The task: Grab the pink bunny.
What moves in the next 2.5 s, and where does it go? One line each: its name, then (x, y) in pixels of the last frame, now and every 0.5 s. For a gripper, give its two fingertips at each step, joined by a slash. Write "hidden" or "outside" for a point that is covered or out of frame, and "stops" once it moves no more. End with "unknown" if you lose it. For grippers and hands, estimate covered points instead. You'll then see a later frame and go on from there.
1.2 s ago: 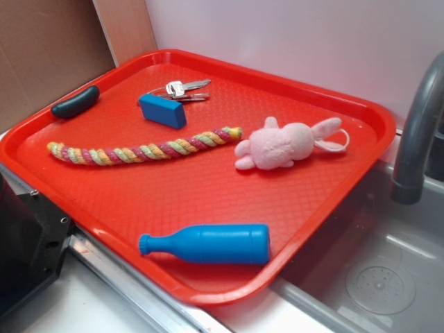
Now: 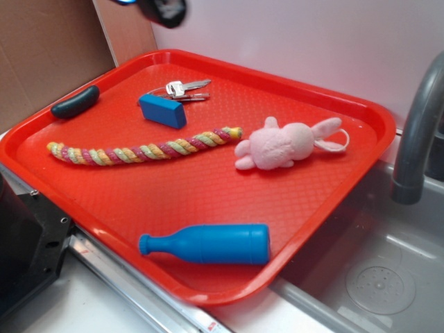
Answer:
pink plush bunny: (283, 144) (283, 144) (283, 144) (280, 141) (260, 96) (196, 19)
robot's right gripper: (146, 9)/(185, 24) (233, 59)/(272, 78) (275, 125)/(310, 156) (270, 141)/(304, 171) (261, 133)/(286, 152) (199, 26)/(230, 34)

